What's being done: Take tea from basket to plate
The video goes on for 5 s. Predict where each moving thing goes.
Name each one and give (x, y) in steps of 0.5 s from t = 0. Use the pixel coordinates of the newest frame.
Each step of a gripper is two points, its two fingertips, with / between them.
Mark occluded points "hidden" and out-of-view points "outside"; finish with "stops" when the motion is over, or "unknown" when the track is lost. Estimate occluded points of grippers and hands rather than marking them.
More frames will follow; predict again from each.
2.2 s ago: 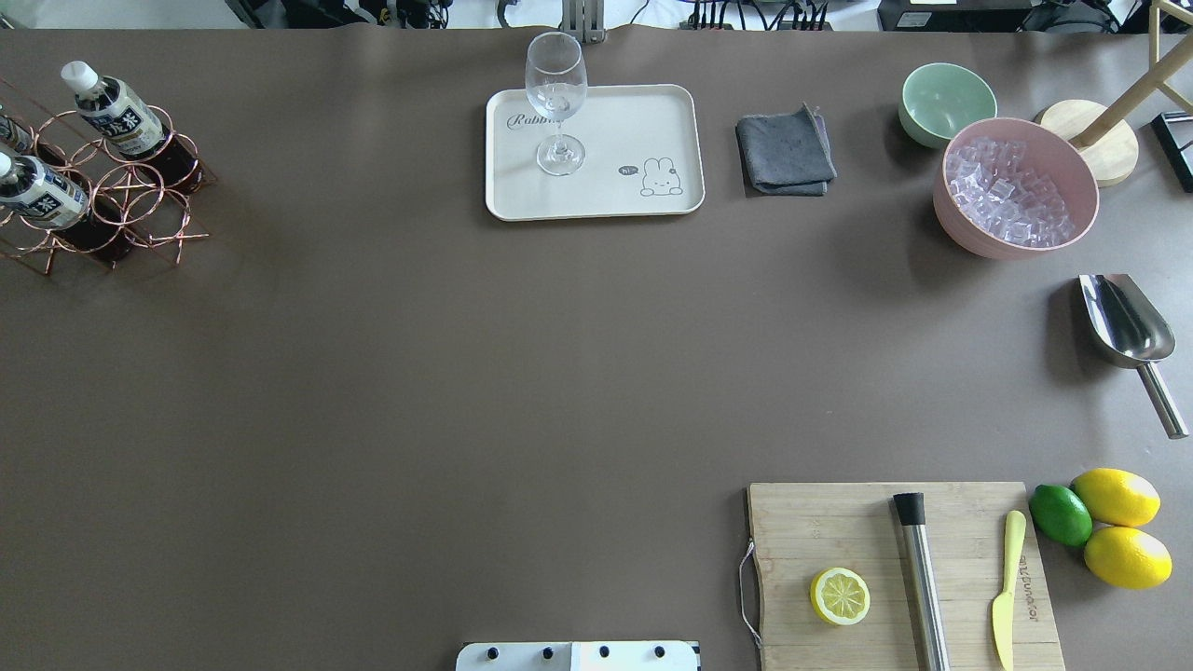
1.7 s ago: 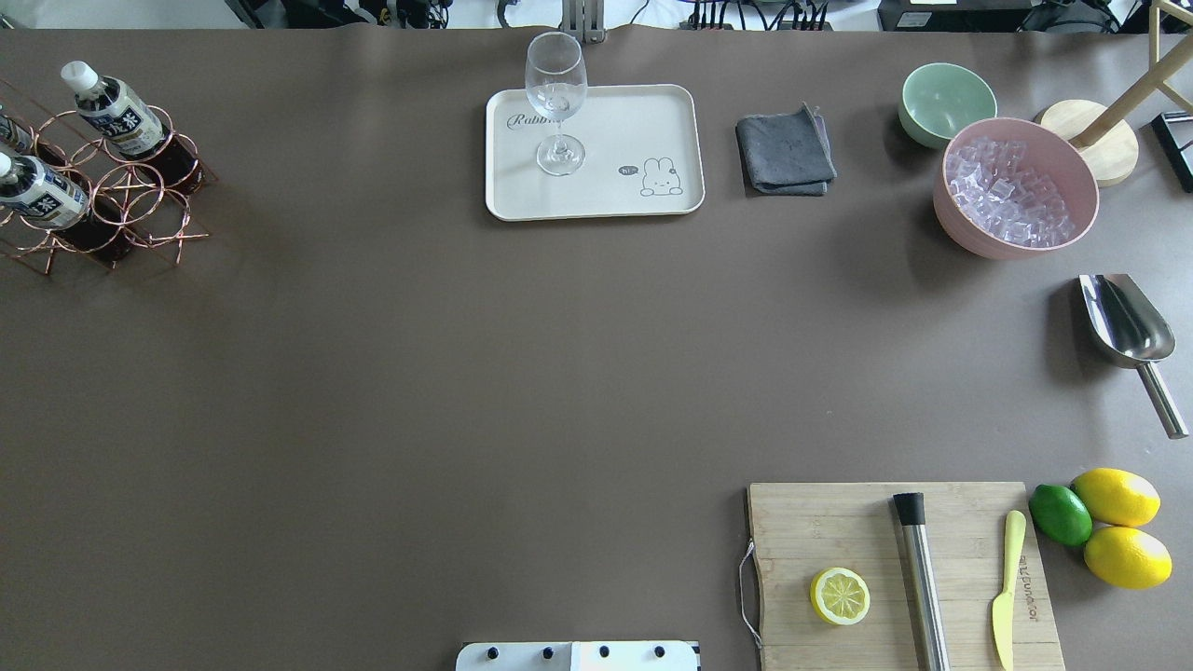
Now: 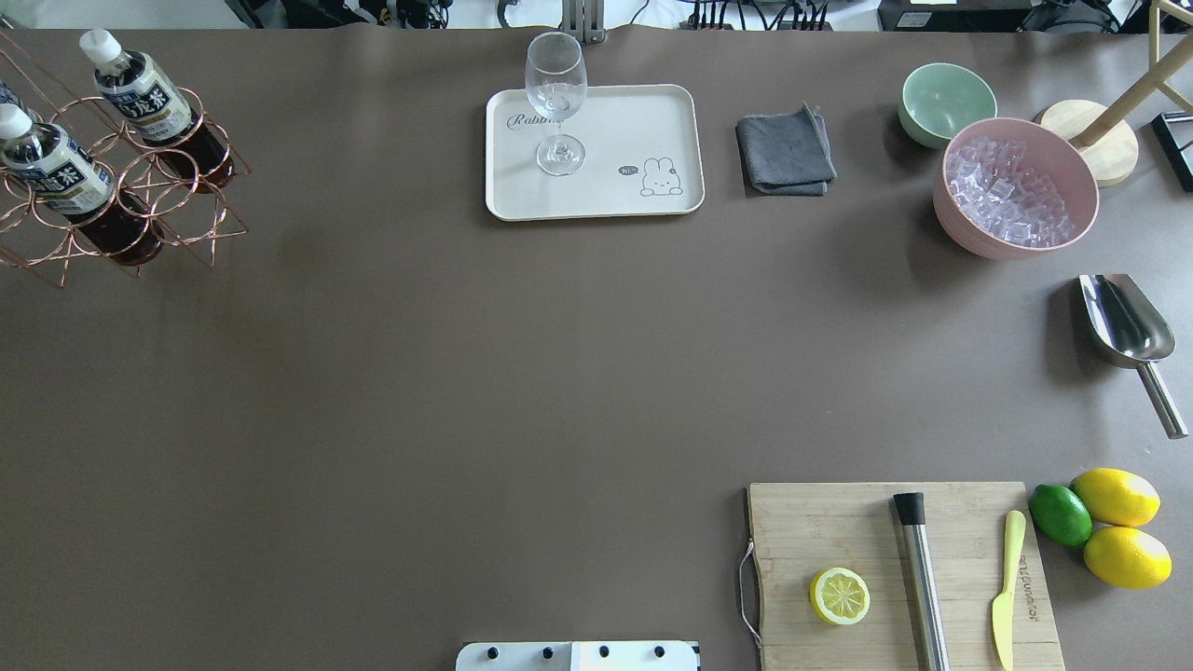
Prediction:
copper wire basket: (110, 179) (224, 207) (374, 258) (460, 313) (539, 367) (573, 385) (573, 375) (574, 372) (568, 380) stops
tea bottle: (162, 112) (298, 149) (449, 200) (534, 256) (612, 313) (646, 332) (645, 323) (645, 322) (640, 330) stops
tea bottle: (80, 186) (217, 224) (375, 278) (460, 335) (538, 392) (572, 412) (573, 403) (574, 400) (568, 408) stops
tea bottle: (19, 134) (138, 163) (292, 219) (376, 271) (454, 324) (488, 340) (488, 331) (487, 330) (482, 339) stops
robot's left gripper: outside (97, 47)/(97, 69) (298, 124)/(299, 145) (448, 204)/(450, 227) (536, 268)/(539, 291) (561, 286)/(563, 310) (556, 281)/(559, 304) (549, 284)/(552, 307) stops
robot's right gripper: outside outside outside (1124, 251)/(1169, 214) (967, 258)/(1005, 211) (919, 251)/(950, 193) (784, 218)/(824, 164) (668, 255)/(718, 203) (637, 274)/(690, 223) (623, 293)/(676, 242) (613, 312)/(665, 263)

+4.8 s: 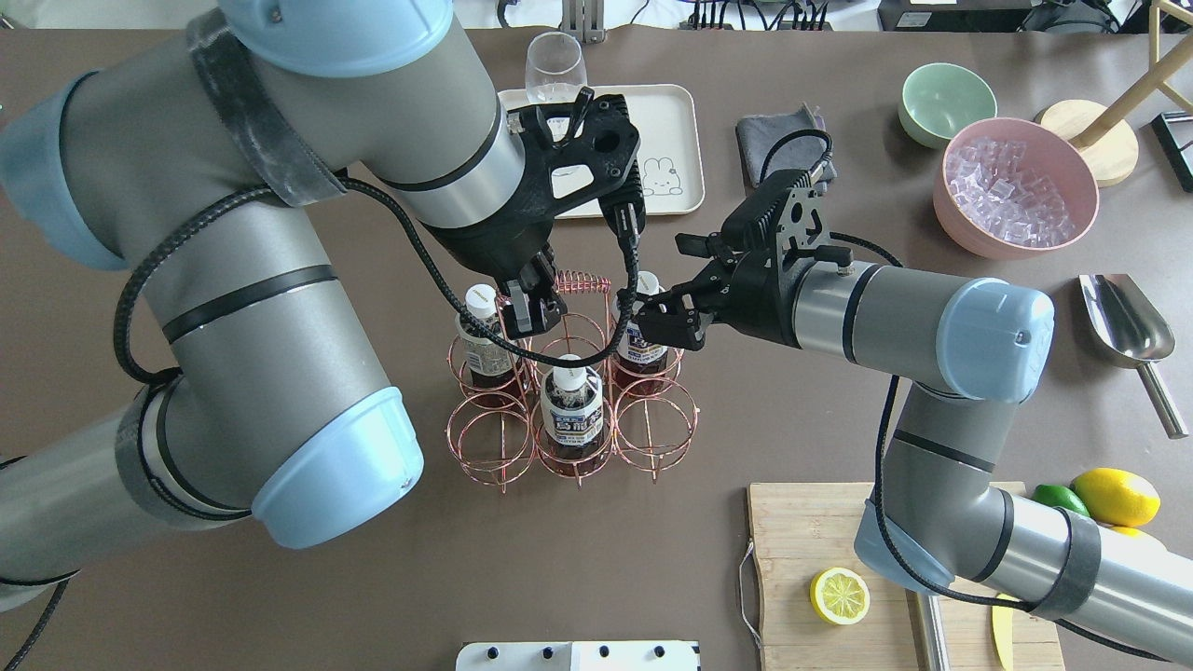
copper wire basket: (572, 386) (572, 386) (570, 379) (565, 370) (576, 364) (584, 365) (586, 365) (583, 364) (466, 268) (387, 225) (304, 197)
tea bottle: (643, 335) (643, 334) (640, 321) (628, 282) (627, 222) (668, 131) (682, 72) (681, 56) (664, 83) (659, 96) (655, 100)
tea bottle: (572, 412) (572, 412) (570, 406) (567, 396) (577, 390) (584, 392) (586, 395) (583, 394) (466, 292) (383, 242) (291, 209)
tea bottle: (488, 343) (488, 343) (486, 338) (479, 330) (487, 323) (495, 322) (497, 324) (494, 327) (380, 234) (301, 180) (220, 143)
robot's left gripper: (549, 290)/(551, 313) (550, 290)/(552, 312) (550, 289)/(552, 312) (549, 290)/(552, 313) (550, 289)/(552, 312) (550, 287)/(553, 310) (548, 284)/(551, 307) (509, 219)/(513, 242) (383, 132)/(385, 155) (229, 37)/(227, 59) outside/(91, 13)
robot's right gripper: (615, 308)/(668, 258) (614, 309)/(656, 269) (623, 287)/(643, 269) (602, 230)/(624, 211) (607, 136)/(632, 118) (654, 45)/(680, 30) outside (661, 8)/outside (650, 30)/(672, 19) (645, 42)/(667, 32) (629, 52)/(677, 31)

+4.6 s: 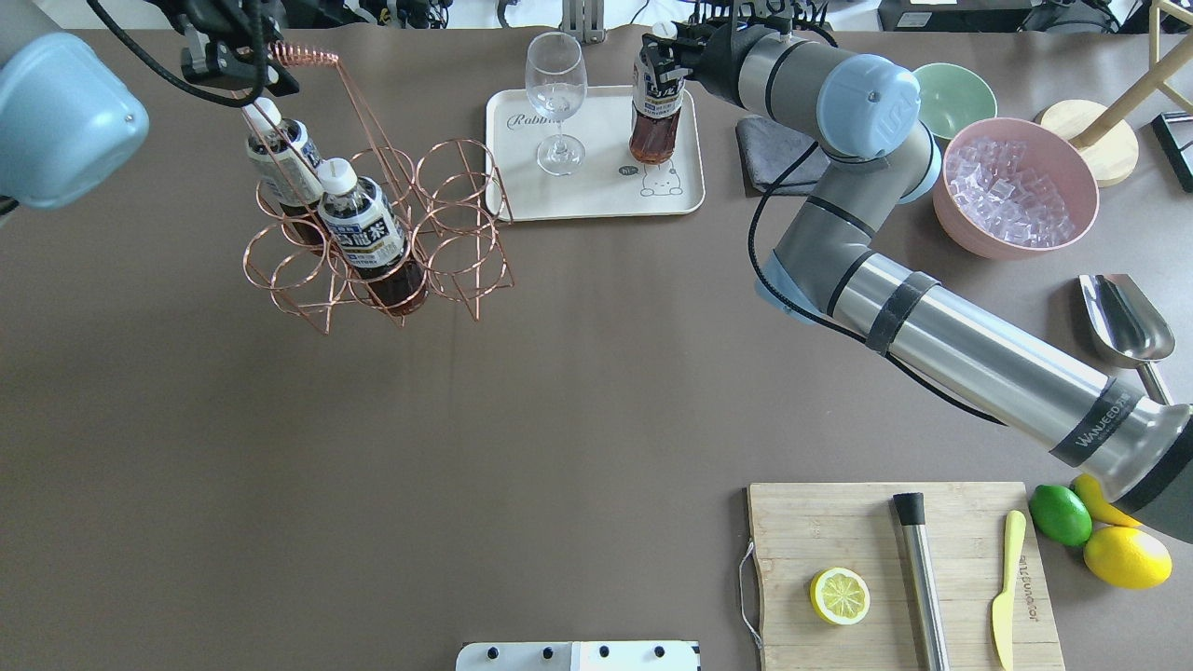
copper wire basket: (377, 220) (292, 193) (208, 165) (127, 144) (77, 159) (56, 161) (60, 175) stops
tea bottle: (373, 237) (277, 204) (181, 172) (91, 146) (43, 166) (26, 168) (26, 184) (28, 183) stops
tea bottle: (291, 173) (208, 138) (125, 103) (47, 78) (7, 120) (0, 135) (7, 149) stops
robot's left gripper: (209, 29)/(206, 51) outside/(73, 10) outside outside outside outside outside stops
robot's right gripper: (644, 41)/(666, 31) (626, 54)/(678, 31) (614, 29)/(677, 3) (686, 25)/outside (901, 108)/(984, 85) (1116, 187)/outside outside outside outside outside outside

